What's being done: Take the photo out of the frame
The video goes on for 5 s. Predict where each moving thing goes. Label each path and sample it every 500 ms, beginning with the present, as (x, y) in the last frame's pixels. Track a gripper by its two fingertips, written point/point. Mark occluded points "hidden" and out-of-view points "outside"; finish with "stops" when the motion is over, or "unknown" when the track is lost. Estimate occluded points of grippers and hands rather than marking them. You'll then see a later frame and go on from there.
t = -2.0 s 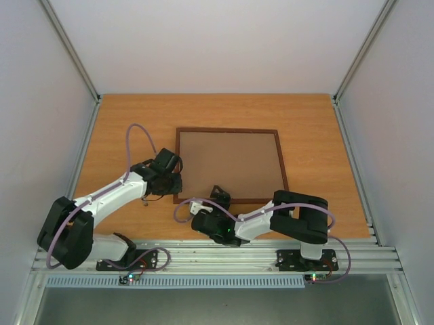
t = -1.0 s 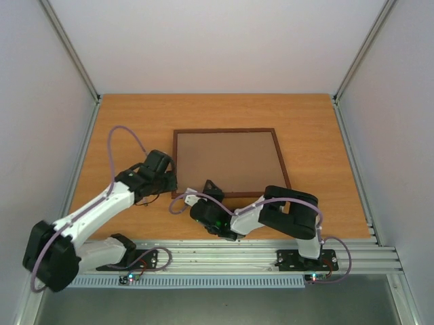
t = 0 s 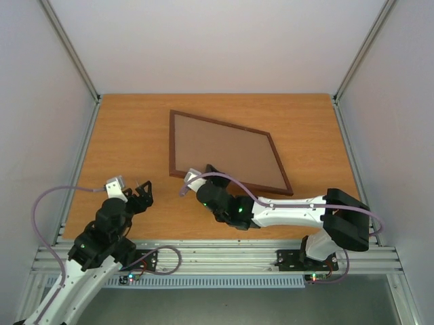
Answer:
brown wooden picture frame: (227, 153) (200, 142) (197, 122) (228, 129) (240, 143) (253, 154) (265, 160) (267, 171) stops
seascape photo: hidden hidden (195, 121) (228, 129) (240, 143) (253, 154) (265, 160) (267, 171) stops
white mat board: hidden hidden (195, 121) (228, 129) (240, 143) (253, 154) (265, 160) (267, 171) stops
brown backing board: (227, 153) (200, 142) hidden hidden hidden hidden hidden hidden hidden hidden hidden
robot's left gripper: (131, 188)/(150, 182) (136, 187)/(156, 181) (138, 186)/(158, 181) (138, 186)/(158, 181) (139, 186)/(159, 180) (142, 185)/(161, 180) (146, 187)/(165, 182) (155, 191)/(173, 185) (168, 189)/(188, 184) (188, 178)/(209, 177) (207, 177)/(227, 179)
robot's right gripper: (206, 170)/(206, 166) (188, 152)/(190, 148) (195, 124)/(199, 122) (242, 121)/(246, 122) (263, 146)/(265, 148) (282, 163)/(283, 165) (292, 177)/(296, 183) (292, 188)/(307, 203) (295, 181)/(319, 194) (297, 166)/(325, 166) (308, 159)/(331, 161)

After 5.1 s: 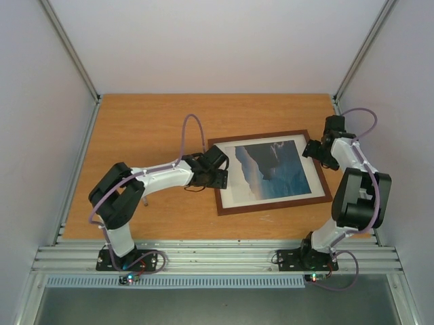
brown wooden picture frame: (267, 171) (267, 171) (267, 171) (265, 170) (262, 169) (261, 169) (261, 168) (261, 169) (261, 167) (256, 163) (243, 155)
white mat board: (267, 171) (267, 171) (267, 171) (265, 170) (262, 169) (261, 169) (261, 168) (261, 169) (260, 171) (256, 170) (255, 170)
robot's left gripper: (208, 178)/(227, 180) (214, 178)/(228, 180) (211, 172)/(220, 173) (211, 161)/(218, 162) (205, 158)/(218, 160) (203, 167)/(216, 168) (207, 168)/(213, 169) (209, 166)/(213, 166) (208, 163)/(213, 164) (201, 162)/(206, 162) (193, 166)/(198, 165)
robot's right gripper: (307, 158)/(329, 160) (305, 160)/(324, 162) (307, 163)/(321, 164) (309, 167)/(318, 169) (306, 170)/(317, 172) (308, 171)/(317, 173) (308, 171)/(316, 172) (311, 176)/(318, 176) (313, 174)/(319, 174) (308, 169)/(314, 169) (300, 156)/(317, 156)

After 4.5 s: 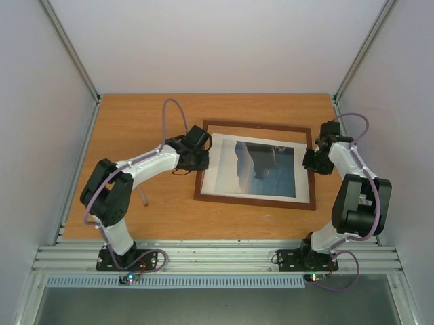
brown wooden picture frame: (256, 163) (242, 154) (229, 146) (196, 142) (160, 141) (150, 140) (153, 135) (155, 136) (158, 141) (155, 145) (154, 146)
robot's left gripper: (200, 162)/(205, 162) (193, 166)/(198, 165) (181, 167)/(185, 166) (153, 174)/(157, 171) (138, 182)/(141, 178) (131, 183)/(133, 178) (136, 175)/(138, 171) (137, 175)/(140, 171) (136, 182)/(139, 178) (132, 191)/(135, 187) (132, 188)/(134, 184)
robot's right gripper: (307, 168)/(314, 168) (300, 155)/(318, 156) (293, 140)/(313, 141) (287, 150)/(307, 149) (278, 158)/(298, 155) (276, 159)/(297, 155) (275, 160)/(296, 155) stops

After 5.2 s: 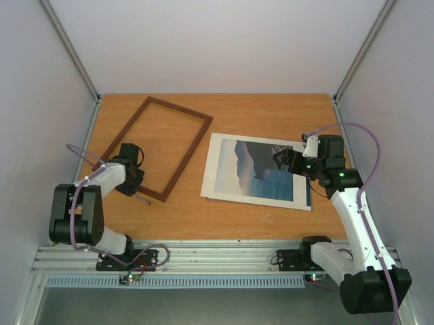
robot's left gripper: (133, 187)/(136, 183) (133, 184)/(140, 170) (138, 174)/(153, 159) (176, 179)/(199, 177) (198, 189)/(221, 190) (198, 189)/(220, 188) (200, 186)/(222, 187) (202, 190)/(224, 192) (212, 203)/(234, 206) (212, 196)/(234, 198) (207, 182)/(228, 182)
robot's right gripper: (273, 161)/(293, 156) (272, 162)/(292, 157) (278, 165)/(300, 162) (292, 173)/(317, 177) (295, 178)/(316, 187) (291, 184)/(312, 193) (281, 188)/(301, 195) (289, 187)/(312, 194) (295, 191)/(318, 199) (287, 191)/(308, 199) (282, 190)/(303, 196)

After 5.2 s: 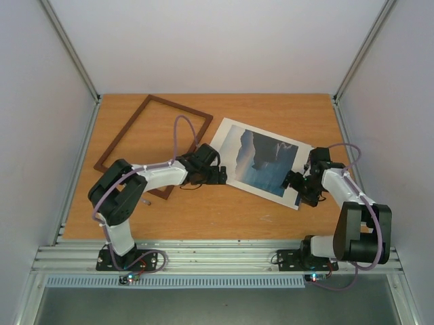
white mat board: (256, 161) (254, 160) (253, 159) (249, 156) stops
robot's left gripper: (206, 176)/(227, 177) (204, 172)/(226, 174) (209, 177)/(230, 183) (215, 178)/(237, 186) (219, 176)/(240, 186) (217, 174)/(238, 182) (216, 179)/(237, 185) (217, 179)/(238, 185) (211, 173)/(231, 175) (211, 168)/(232, 170) (210, 172)/(231, 174)
robot's right gripper: (280, 190)/(301, 196) (278, 194)/(299, 201) (273, 193)/(293, 201) (268, 188)/(285, 196) (276, 191)/(296, 199) (277, 195)/(298, 203) (275, 193)/(295, 201) (275, 192)/(295, 200) (279, 197)/(300, 202) (280, 198)/(294, 201) (281, 201)/(296, 205)

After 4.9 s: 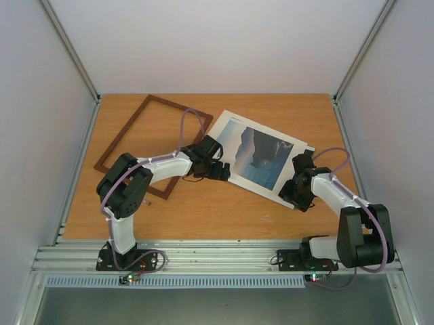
seascape photo: (257, 161) (257, 161) (256, 161) (256, 159) (256, 157) (256, 157) (254, 156) (253, 152) (254, 149) (255, 146) (256, 145)
white mat board: (248, 155) (248, 154) (248, 153) (247, 152) (246, 151) (246, 151) (245, 149) (245, 147) (246, 144) (248, 142) (249, 142)
robot's right gripper: (281, 200)/(296, 204) (280, 200)/(295, 205) (276, 196)/(289, 201) (281, 187)/(292, 194) (288, 183)/(300, 190) (285, 187)/(299, 194) (281, 183)/(294, 190) (280, 176)/(291, 183) (285, 164)/(293, 170) (292, 158)/(299, 165) (295, 150)/(301, 157)

